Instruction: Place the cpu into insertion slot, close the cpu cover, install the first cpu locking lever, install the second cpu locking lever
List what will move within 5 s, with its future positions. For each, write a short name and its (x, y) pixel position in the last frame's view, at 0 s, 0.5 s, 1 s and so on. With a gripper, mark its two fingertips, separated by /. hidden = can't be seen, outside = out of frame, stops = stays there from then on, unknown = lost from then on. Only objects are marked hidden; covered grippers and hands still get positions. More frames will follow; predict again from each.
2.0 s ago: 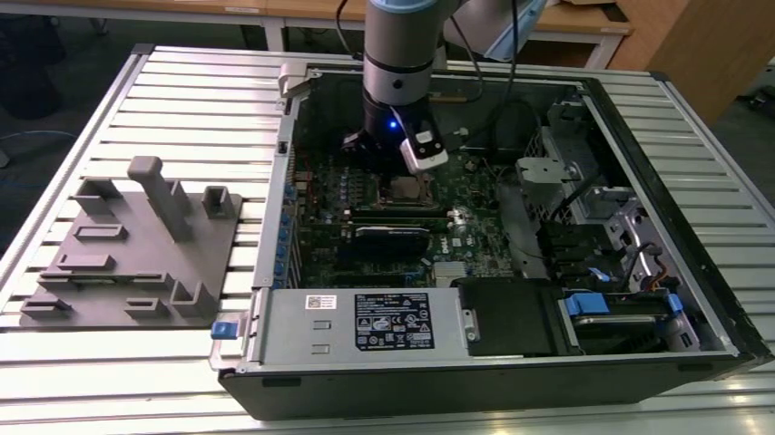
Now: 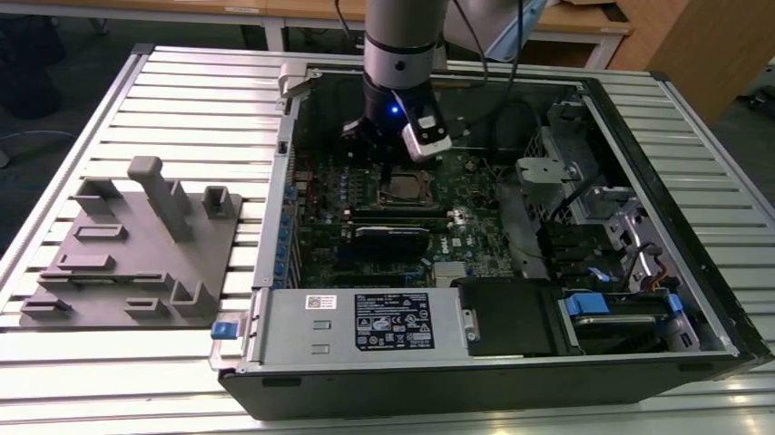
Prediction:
gripper: (386, 182)/(385, 182) (386, 181)/(385, 181) (390, 181)/(390, 181) (400, 182)/(399, 181) (406, 182)/(405, 182) stops

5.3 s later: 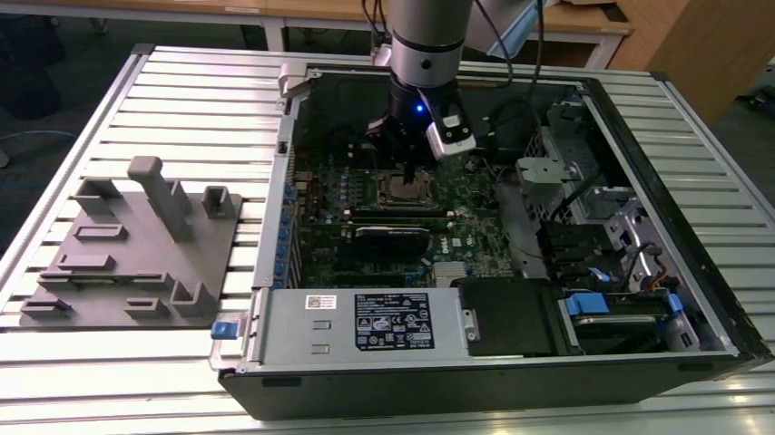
gripper: (408, 181)/(408, 181) (409, 179)/(408, 179) (409, 179)/(408, 179) (409, 179)/(408, 179) (409, 176)/(409, 176) (410, 172)/(409, 172) (410, 170)/(410, 170) stops

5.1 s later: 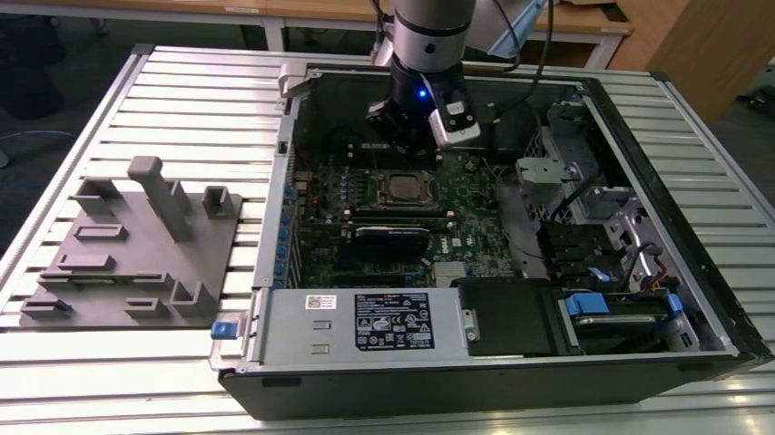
gripper: (410, 165)/(409, 164) (407, 165)/(407, 164) (400, 164)/(400, 164) (395, 164)/(395, 164) (391, 164)/(390, 164) (387, 164)/(387, 164) (384, 164)/(383, 164) stops

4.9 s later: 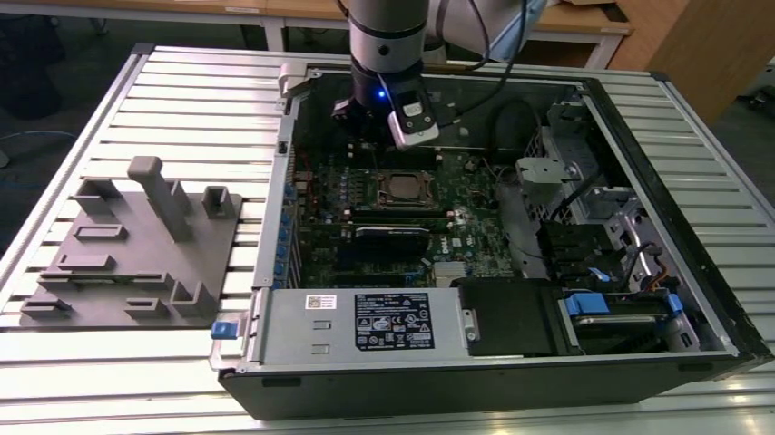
gripper: (381, 160)/(380, 160) (377, 160)/(377, 160) (375, 160)/(374, 160) (375, 159)/(374, 159) (375, 156)/(375, 156) (375, 155)/(375, 155) (375, 155)/(374, 155) (372, 155)/(372, 155) (370, 155)/(370, 155) stops

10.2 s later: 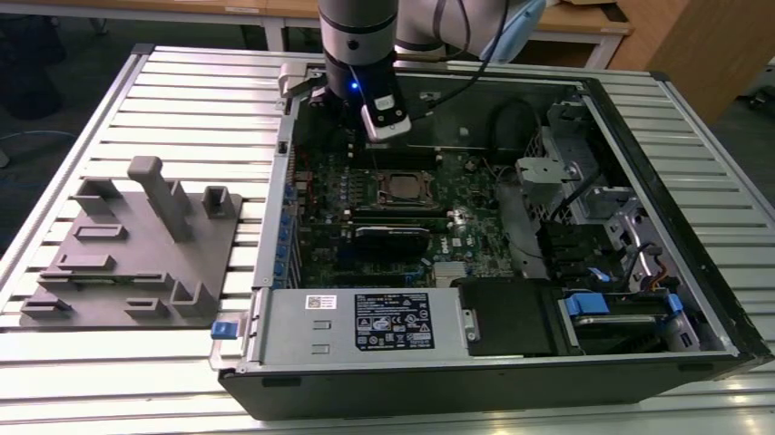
thin metal cpu locking lever: (373, 155) (374, 154) (378, 152) (386, 155) (398, 161) stops
gripper: (361, 144)/(361, 144) (365, 144)/(365, 144) (371, 144)/(371, 144) (377, 145)/(376, 145) (380, 145)/(379, 145) stops

